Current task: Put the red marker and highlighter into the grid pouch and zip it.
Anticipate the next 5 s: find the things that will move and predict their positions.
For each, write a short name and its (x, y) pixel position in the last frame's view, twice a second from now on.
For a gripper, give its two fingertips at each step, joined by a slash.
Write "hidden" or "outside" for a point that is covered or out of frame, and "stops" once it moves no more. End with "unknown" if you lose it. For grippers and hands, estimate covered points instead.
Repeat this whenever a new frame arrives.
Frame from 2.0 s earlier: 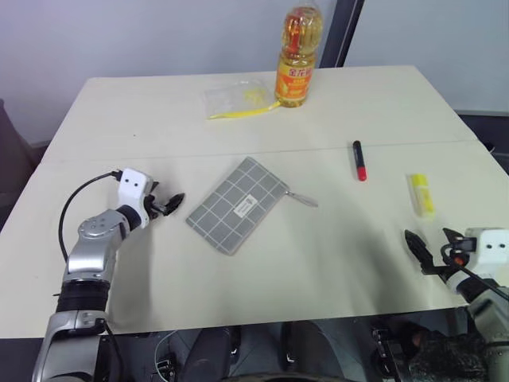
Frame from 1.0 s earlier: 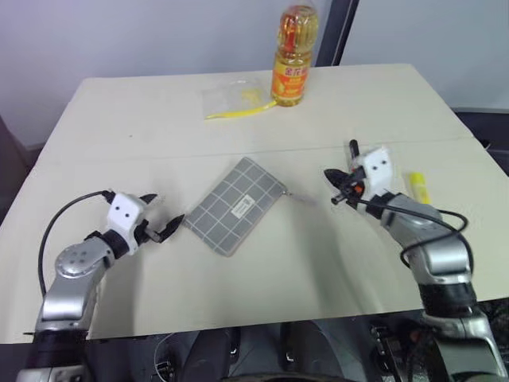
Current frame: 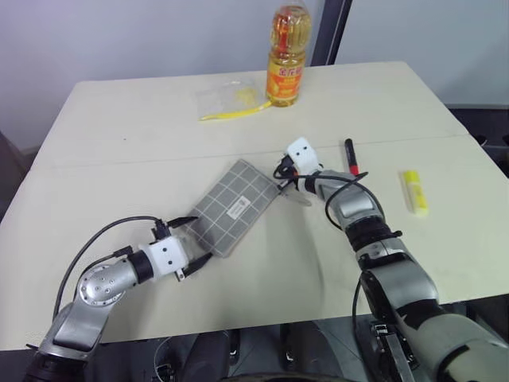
gray grid zipper pouch: (232, 208) (228, 209) (222, 210) (218, 202) (241, 169) (254, 166) (258, 166) (279, 167) (301, 169) (296, 164) (269, 153)
left gripper: (199, 217)/(212, 254) (203, 213)/(216, 249) (206, 209)/(220, 243) (208, 216)/(207, 222) (220, 180)/(225, 181) (231, 176)/(235, 177) (238, 180)/(243, 181) (257, 182)/(261, 184) (278, 183)/(281, 186) (273, 177)/(276, 181) (251, 167)/(254, 170)
right gripper: (275, 176)/(285, 163) (269, 182)/(276, 173) (263, 187)/(270, 182) (265, 186)/(270, 182) (306, 175)/(321, 164) (289, 162)/(310, 149) (293, 158)/(299, 156) (287, 175)/(291, 173) (281, 193)/(284, 190) (296, 197)/(308, 188) (336, 180)/(358, 171)

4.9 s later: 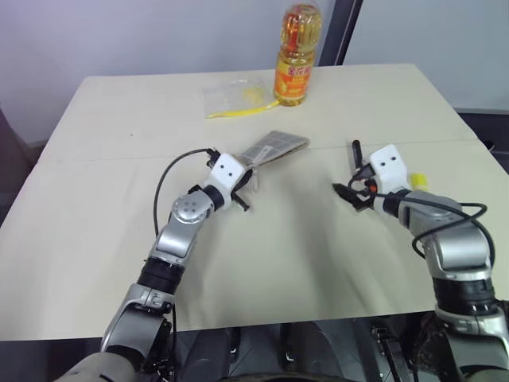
gray grid zipper pouch: (268, 153) (273, 154) (278, 155) (287, 159) (293, 163) (298, 168) (295, 190) (299, 191) (300, 183) (299, 177) (296, 172)
black marker with red cap: (359, 161) (357, 163) (350, 176) (340, 179) (337, 180) (334, 182) (306, 203) (306, 196) hidden hidden hidden
yellow highlighter: (422, 195) (422, 195) hidden hidden hidden (422, 195) (422, 195) (422, 195) (422, 195) (399, 193) (361, 191)
left gripper: (250, 166)/(253, 169) (253, 170)/(257, 173) (256, 170)/(259, 173) (261, 172)/(265, 175) (263, 176)/(267, 180) (266, 182)/(270, 185) (270, 198)/(272, 203) (273, 199)/(275, 206) (272, 196)/(275, 201) (270, 191)/(274, 195) (266, 187)/(270, 190)
right gripper: (332, 185)/(355, 173) (351, 169)/(365, 167) (351, 184)/(361, 180) (346, 190)/(353, 184) (342, 189)/(350, 182) (340, 190)/(347, 183) (310, 209)/(316, 202) (308, 212)/(327, 183) (386, 202)/(414, 195) (392, 201)/(408, 198) (358, 201)/(372, 193)

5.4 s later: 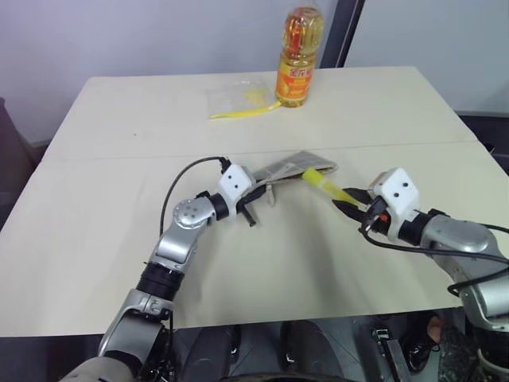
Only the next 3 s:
gray grid zipper pouch: (293, 169) (299, 183) (304, 203) (311, 182) (317, 166) (311, 167) (302, 163)
yellow highlighter: (330, 189) (323, 201) (311, 214) hidden hidden hidden hidden
left gripper: (263, 183)/(267, 186) (272, 195)/(274, 200) (282, 211)/(281, 218) (285, 190)/(287, 194) (286, 175)/(291, 178) (282, 175)/(287, 177) (274, 174)/(279, 176)
right gripper: (332, 201)/(343, 189) (322, 211)/(332, 198) (307, 224)/(317, 208) (291, 214)/(312, 191) (284, 201)/(302, 187) (324, 177)/(331, 172) (379, 150)/(382, 147)

